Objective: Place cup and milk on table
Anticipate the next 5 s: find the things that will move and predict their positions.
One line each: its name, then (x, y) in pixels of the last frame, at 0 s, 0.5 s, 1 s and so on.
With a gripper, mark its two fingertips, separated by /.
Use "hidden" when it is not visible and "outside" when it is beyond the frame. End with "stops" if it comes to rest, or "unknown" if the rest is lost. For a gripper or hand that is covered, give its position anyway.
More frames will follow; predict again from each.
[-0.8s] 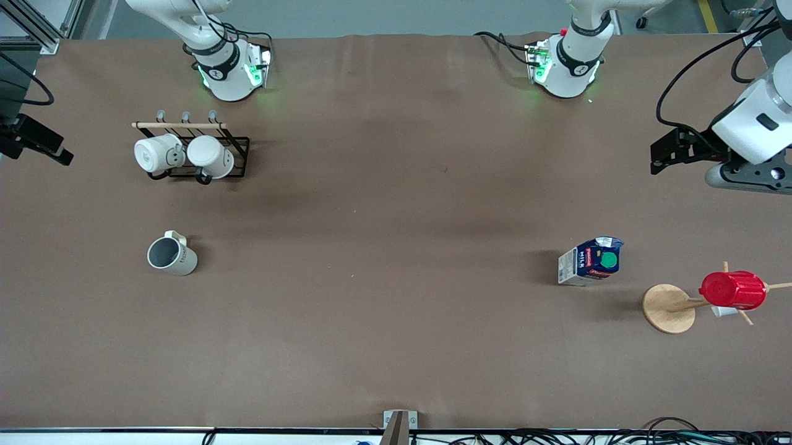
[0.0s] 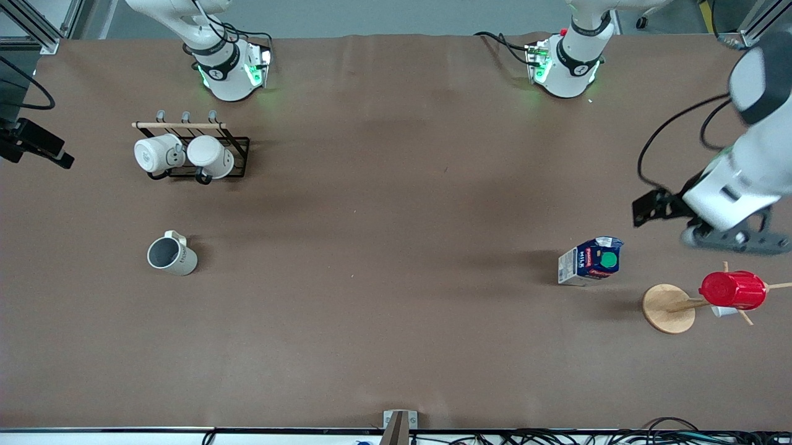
white mug with grey interior: (172, 253) (172, 253) (172, 253) (172, 253) (176, 249) (226, 244) (321, 238) (398, 231) (407, 227) stops
blue and white milk carton: (589, 262) (589, 262) (589, 262) (589, 262) (589, 263) (591, 268) (585, 274) (566, 273) (523, 257) (472, 234) (444, 221)
robot's left gripper: (636, 224)/(685, 229) (604, 253)/(645, 257) (590, 254)/(628, 259) (595, 256)/(615, 258) (596, 259)/(616, 261) (596, 261)/(615, 263) (600, 265)/(616, 268) (577, 264)/(594, 267) (523, 243)/(539, 246) (463, 214)/(479, 216) (444, 204)/(460, 204)
robot's right gripper: (22, 158)/(69, 164) (58, 209)/(101, 209) (112, 251)/(148, 248) (136, 256)/(164, 253) (154, 253)/(156, 252) (190, 245)/(192, 245) (320, 234)/(321, 235) (389, 225)/(390, 226) (389, 222)/(397, 224) (335, 223)/(368, 236) (184, 207)/(226, 228)

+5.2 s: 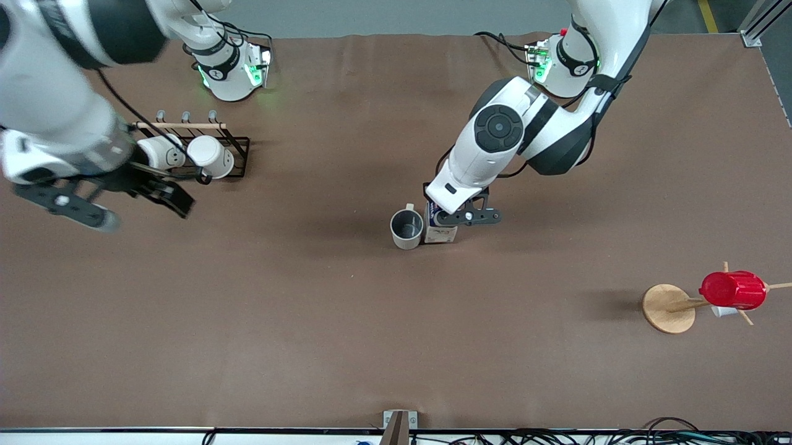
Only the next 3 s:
robot's left gripper: (439, 202)/(455, 201) (434, 198)/(449, 197) (428, 205)/(458, 203) (460, 227)/(501, 225) (588, 226)/(637, 218) (632, 170)/(686, 165) (656, 140)/(709, 138)
robot's right gripper: (140, 194)/(184, 213) (42, 157)/(91, 170) (41, 167)/(87, 178) stops

